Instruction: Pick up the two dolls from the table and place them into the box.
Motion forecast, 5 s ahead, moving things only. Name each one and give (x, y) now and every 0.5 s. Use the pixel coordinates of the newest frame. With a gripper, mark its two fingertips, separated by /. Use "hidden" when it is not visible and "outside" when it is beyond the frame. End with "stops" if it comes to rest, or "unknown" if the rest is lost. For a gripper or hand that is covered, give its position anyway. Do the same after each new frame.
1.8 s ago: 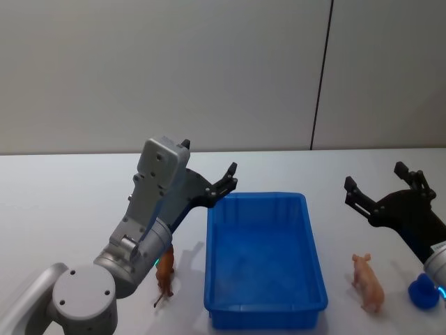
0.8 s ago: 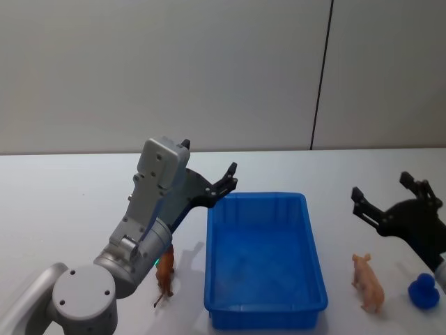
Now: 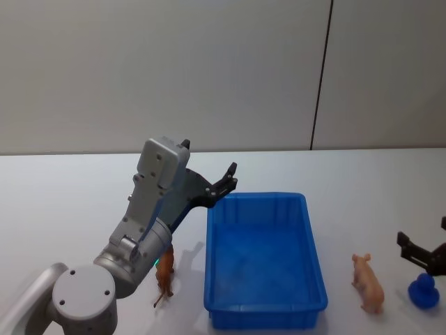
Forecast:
blue toy duck: (424, 292) (424, 292) (424, 292) (424, 292) (425, 283) (421, 253) (388, 220) (338, 204) (288, 232) (239, 260) (230, 267)
robot's right gripper: (400, 238)/(442, 223) (409, 265)/outside (406, 284)/(444, 271) (403, 292)/(429, 282) (408, 288)/(424, 282) (409, 257)/(423, 252) (384, 210)/(395, 205) (327, 202)/(334, 197) (284, 221)/(290, 216) (257, 238)/(273, 221) (256, 242)/(284, 214)

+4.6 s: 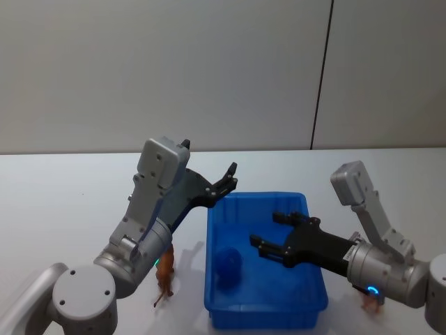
pink toy pig: (368, 283) (368, 283) (368, 283) (368, 283) (368, 283) (368, 283) (368, 283) (365, 275) (373, 242) (340, 219) (308, 195)
robot's right gripper: (254, 240)/(274, 219) (261, 241)/(290, 213) (305, 240)/(336, 217) (343, 249)/(376, 230) (351, 262)/(385, 245) (355, 282)/(388, 266) (351, 292)/(378, 279) (358, 286)/(370, 281) (364, 254)/(377, 248) (345, 211)/(357, 205) (301, 209)/(312, 201)

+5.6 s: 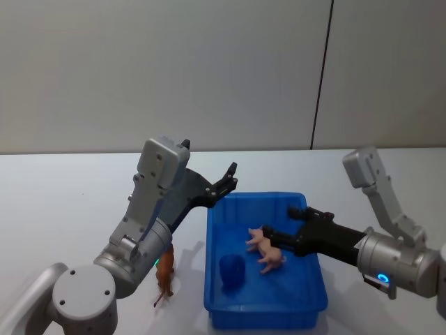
brown toy lion: (164, 264) (164, 264) (164, 264) (164, 264) (164, 264) (164, 264) (164, 264) (164, 264) (163, 261) (164, 255) (162, 248)
robot's left gripper: (187, 141)/(232, 164) (187, 141)/(232, 164) (187, 141)/(232, 164) (181, 147)/(226, 169) (150, 180)/(197, 196) (131, 219)/(177, 231) (132, 239)/(175, 251) (133, 238)/(174, 250) (145, 242)/(175, 252) (155, 248)/(174, 254) (154, 238)/(173, 246)
robot's right gripper: (267, 231)/(289, 214) (276, 232)/(306, 210) (315, 231)/(346, 211) (331, 232)/(363, 212) (336, 233)/(368, 213) stops

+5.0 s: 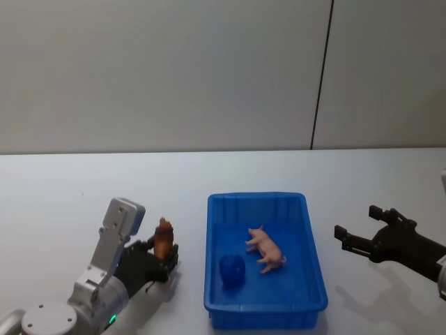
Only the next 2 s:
blue toy duck: (233, 271) (233, 271) (233, 271) (251, 279) (259, 275)
pink toy pig: (266, 250) (266, 250) (266, 250) (274, 249) (277, 253)
brown toy lion: (162, 248) (171, 209) (205, 186) (246, 214) (255, 227)
robot's left gripper: (154, 238)/(173, 246) (164, 195)/(184, 205) (198, 174)/(217, 186) (224, 177)/(250, 195) (231, 173)/(268, 199)

